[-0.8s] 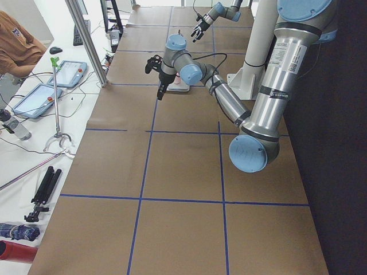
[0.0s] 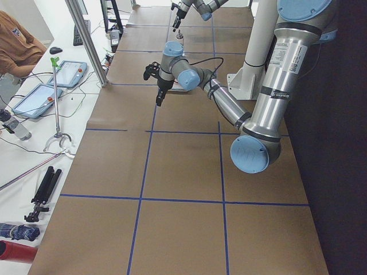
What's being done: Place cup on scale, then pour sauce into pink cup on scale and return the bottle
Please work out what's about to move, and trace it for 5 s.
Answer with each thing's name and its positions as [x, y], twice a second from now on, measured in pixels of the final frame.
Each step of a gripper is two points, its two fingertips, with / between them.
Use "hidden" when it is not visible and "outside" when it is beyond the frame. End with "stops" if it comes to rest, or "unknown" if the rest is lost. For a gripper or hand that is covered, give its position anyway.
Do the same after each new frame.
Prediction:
robot's left gripper: [159, 106]/[163, 99] [151, 120]/[156, 113] [140, 153]/[146, 141] [135, 183]/[145, 165] [144, 199]/[152, 180] [147, 196]/[155, 178] [151, 198]/[158, 179] [148, 201]/[155, 181] [145, 206]/[151, 185] [146, 210]/[152, 189] [147, 206]/[153, 185]
robot's right gripper: [175, 32]/[175, 28] [172, 20]/[171, 15] [179, 14]/[176, 9] [182, 7]/[179, 3] [186, 5]/[183, 2] stops

